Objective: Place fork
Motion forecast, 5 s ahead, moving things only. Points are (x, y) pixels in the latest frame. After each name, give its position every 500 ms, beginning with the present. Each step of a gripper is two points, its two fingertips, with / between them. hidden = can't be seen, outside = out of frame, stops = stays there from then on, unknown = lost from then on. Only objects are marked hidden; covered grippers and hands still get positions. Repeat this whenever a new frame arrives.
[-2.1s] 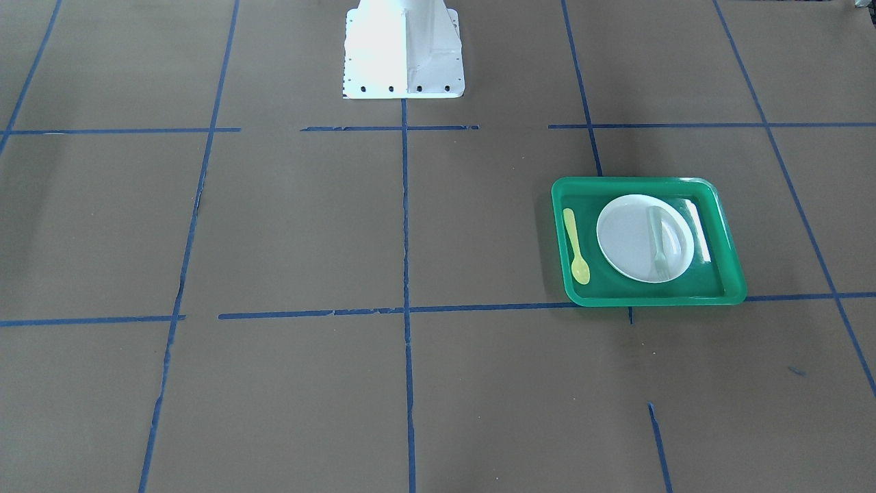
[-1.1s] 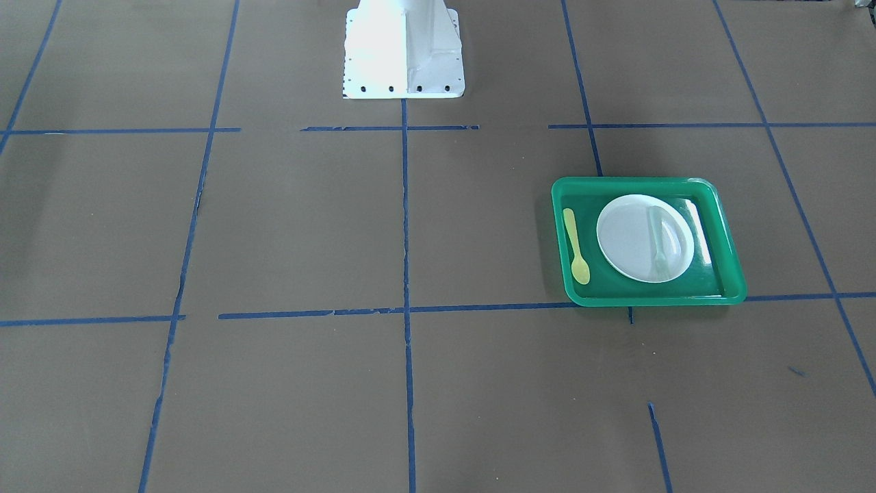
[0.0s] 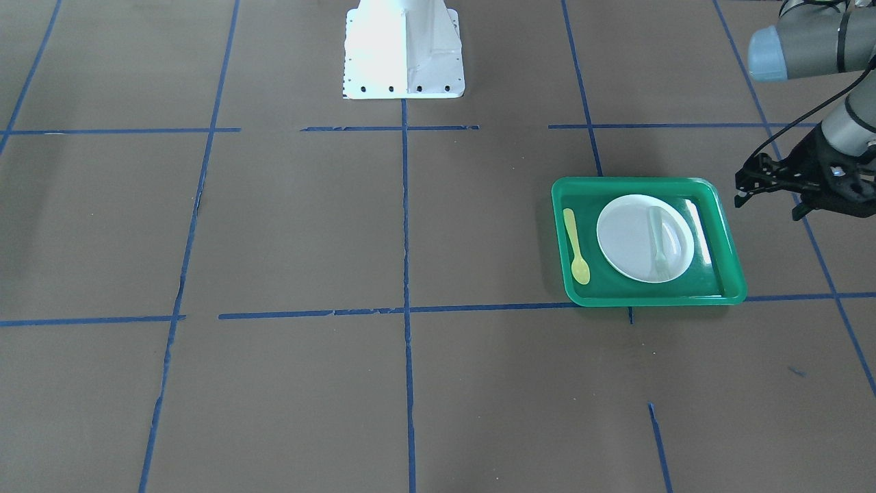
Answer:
pale green plastic fork: (657, 238) (656, 238) (655, 238) (654, 238) (650, 238) (647, 238) (647, 238) (647, 238) (648, 239) (658, 239) (680, 236)
robot's left gripper: (793, 217)/(740, 204) (719, 238)/(670, 231) (696, 252)/(655, 246) (686, 251)/(647, 244) (680, 248)/(643, 241) (680, 247)/(642, 241) (674, 246)/(638, 240) (662, 243)/(630, 238) (652, 242)/(638, 240) (658, 229)/(650, 228) (689, 216)/(681, 215)

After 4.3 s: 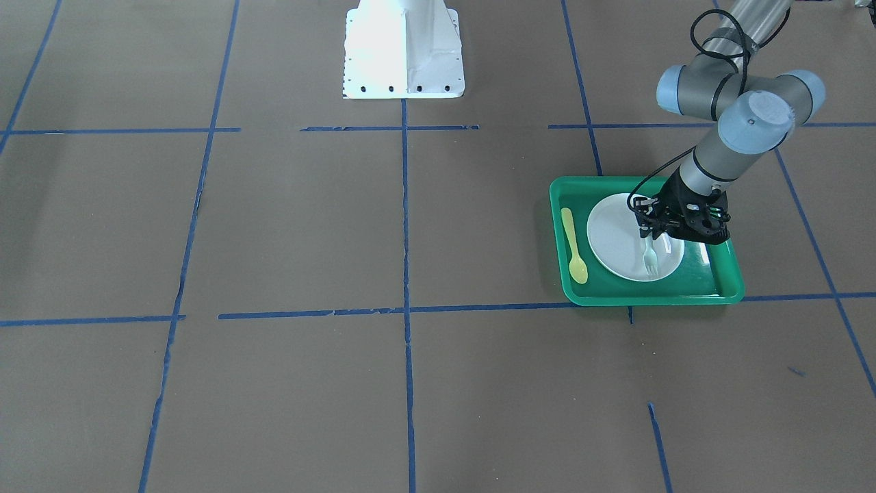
pale green plastic fork: (649, 241) (670, 237) (692, 234) stops
robot's left gripper: (651, 239)/(643, 238) (678, 218)/(670, 217) (696, 219)/(688, 219) (696, 226)/(688, 226) (696, 228)/(685, 228) (740, 221)/(695, 219) (794, 219)/(741, 212) outside/(873, 201) outside outside outside

